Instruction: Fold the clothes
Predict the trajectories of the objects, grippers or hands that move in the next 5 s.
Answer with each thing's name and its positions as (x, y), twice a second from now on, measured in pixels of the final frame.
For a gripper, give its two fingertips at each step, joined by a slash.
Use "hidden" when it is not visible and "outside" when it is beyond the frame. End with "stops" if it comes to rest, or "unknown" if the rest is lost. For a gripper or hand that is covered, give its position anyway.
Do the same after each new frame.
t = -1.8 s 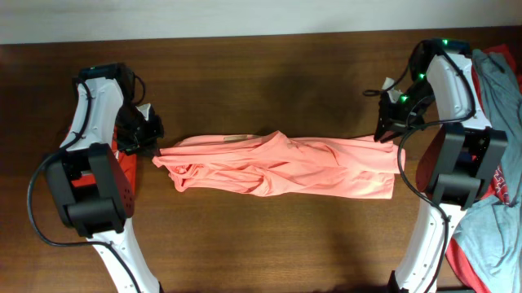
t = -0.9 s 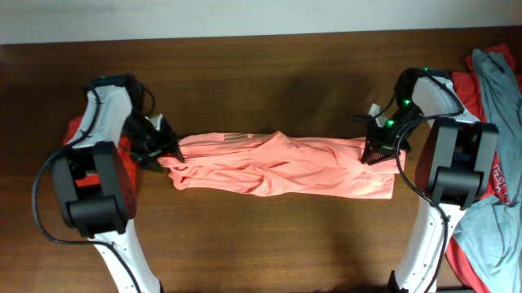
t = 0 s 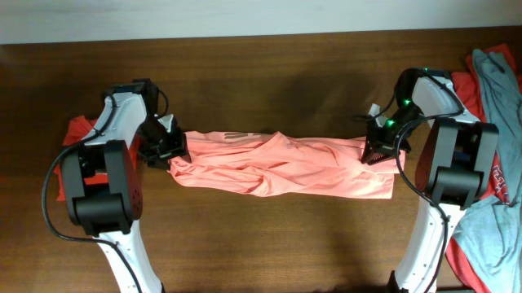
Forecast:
salmon pink t-shirt: (283, 165) (277, 165) (262, 164) (263, 165) (272, 167) (275, 167) stops
robot's left gripper: (169, 166)/(188, 160) (181, 157)/(182, 157) (148, 144)/(149, 144) (179, 139)/(180, 139) (229, 147)/(229, 147) (248, 151)/(255, 153) (220, 129)/(227, 130) (222, 121)/(226, 122) (255, 168)/(255, 168) (259, 161)/(259, 161) (245, 133)/(246, 134)
robot's right gripper: (362, 162)/(368, 163) (362, 162)/(368, 163) (363, 154)/(368, 156) (372, 139)/(377, 140) stops

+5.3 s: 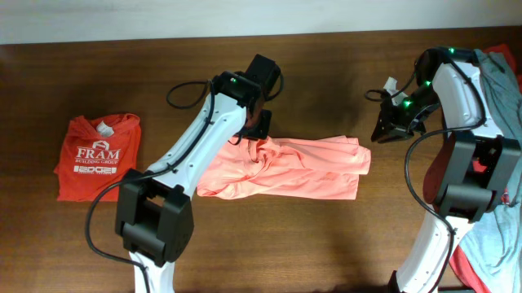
salmon pink t-shirt: (277, 168) (277, 168) (277, 168) (277, 167) (277, 167) (276, 166) (275, 166) (288, 165) (338, 160) (314, 168) (292, 177)
robot's left gripper: (243, 131)/(252, 133) (244, 148)/(250, 149) (254, 145)/(254, 145) (289, 166)/(289, 166) (274, 143)/(274, 143) (223, 123)/(224, 123) (191, 119)/(193, 119) (181, 120)/(182, 120) stops
robot's right gripper: (372, 140)/(378, 141) (372, 140)/(378, 141) (372, 140)/(378, 141) (372, 140)/(378, 142) (372, 142)/(379, 144) (365, 161)/(377, 164) (343, 169)/(355, 172) (368, 164)/(369, 164) (370, 133)/(370, 133) (292, 152)/(292, 152) (275, 176)/(276, 176)

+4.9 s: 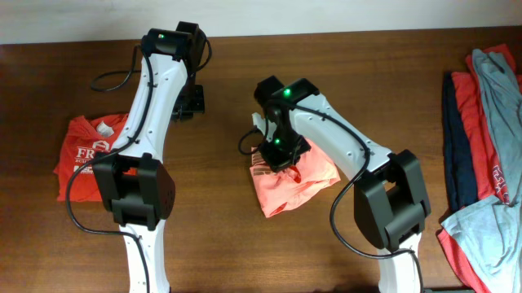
salmon pink t-shirt: (294, 175) (285, 184) (290, 184) (291, 182) (298, 173) (296, 168) (295, 164) (292, 160) (280, 163) (271, 165) (271, 165)
robot's left gripper: (179, 119)/(181, 119) (179, 119)/(183, 119) (217, 135)/(220, 135) (250, 177)/(250, 177) (262, 182)/(262, 182) (263, 151)/(266, 152) (253, 146)/(258, 147) (201, 118)/(208, 118) (160, 116)/(167, 114) (165, 118)/(172, 116) (221, 129)/(226, 129)
robot's right gripper: (276, 171)/(277, 171) (270, 185)/(270, 185) (297, 165)/(297, 165) (306, 161)/(306, 161) (329, 152)/(329, 152) (333, 148)/(333, 148) (342, 139)/(342, 139) (328, 131)/(329, 131) (256, 159)/(259, 157) (242, 182)/(250, 175) (314, 129)/(327, 125)

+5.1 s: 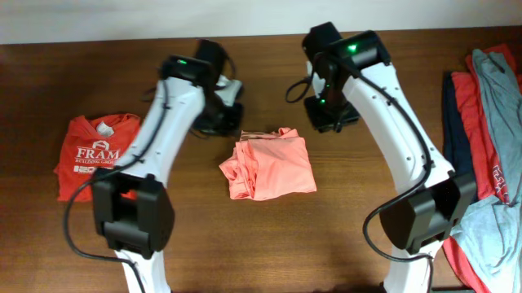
salmon pink t-shirt: (271, 165) (271, 165) (271, 165) (271, 165) (264, 168) (246, 173) (233, 168) (234, 168) (234, 169) (205, 153) (195, 148)
robot's left gripper: (233, 136)/(238, 136) (254, 157)/(260, 158) (257, 152)/(264, 153) (262, 153)/(262, 153) (233, 168)/(233, 168) (222, 176)/(222, 176) (205, 148)/(208, 148) (204, 138)/(211, 137) (246, 171)/(252, 172) (208, 150)/(218, 149) (193, 118)/(205, 117)
robot's right gripper: (322, 130)/(334, 127) (323, 133)/(336, 130) (323, 133)/(336, 130) (323, 133)/(336, 130) (323, 133)/(336, 129) (324, 135)/(337, 132) (325, 136)/(337, 133) (326, 136)/(338, 133) (330, 136)/(343, 133) stops

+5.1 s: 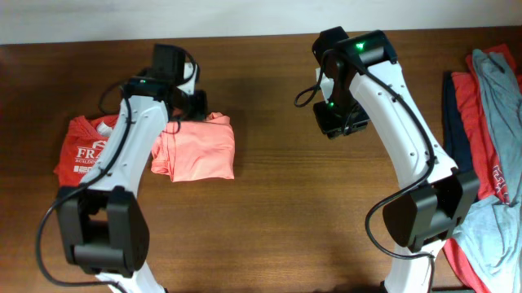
salmon pink t-shirt: (194, 148) (194, 148) (193, 148) (197, 158) (210, 175) (216, 173) (221, 172) (221, 172) (217, 172) (209, 171) (155, 153)
robot's left gripper: (186, 106)/(203, 106) (175, 96)/(198, 102) (165, 111)/(188, 116) (168, 133)/(190, 137) (179, 167)/(189, 166) (187, 153)/(198, 151) (176, 130)/(209, 128) (197, 137)/(227, 142) (214, 146)/(218, 146) (195, 145)/(196, 145) (134, 113)/(135, 113)
robot's right gripper: (331, 137)/(343, 134) (292, 144)/(303, 140) (231, 168)/(240, 164) (220, 189)/(230, 182) (246, 165)/(258, 160) (270, 175)/(281, 170) (279, 178)/(292, 173) (279, 178)/(292, 173) (280, 178)/(293, 173) (292, 173)/(305, 169) (325, 149)/(340, 146)

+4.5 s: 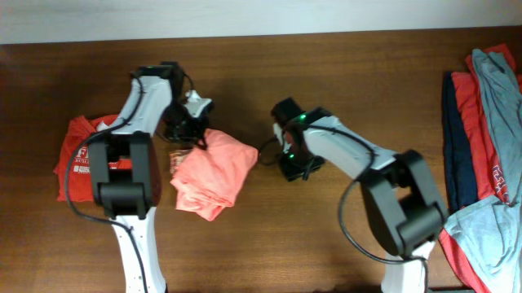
salmon pink t-shirt: (212, 173) (159, 155) (111, 140) (102, 147) (102, 149) (102, 149) (102, 150) stops
robot's left gripper: (199, 146)/(200, 146) (137, 114)/(138, 113) (95, 119)/(97, 119) (77, 133)/(78, 132) (52, 154)/(89, 134) (70, 133)/(103, 118) (101, 142)/(105, 140) (78, 166)/(82, 163) (78, 170)/(86, 162) (63, 162)/(73, 153) (78, 125)/(94, 118)
robot's right gripper: (290, 176)/(302, 171) (325, 149)/(339, 145) (326, 151)/(341, 148) (327, 154)/(342, 150) (328, 154)/(342, 151) (327, 154)/(342, 151) (328, 156)/(342, 152) (328, 157)/(343, 154) (329, 158)/(343, 154) (329, 157)/(343, 154) (328, 144)/(344, 140)

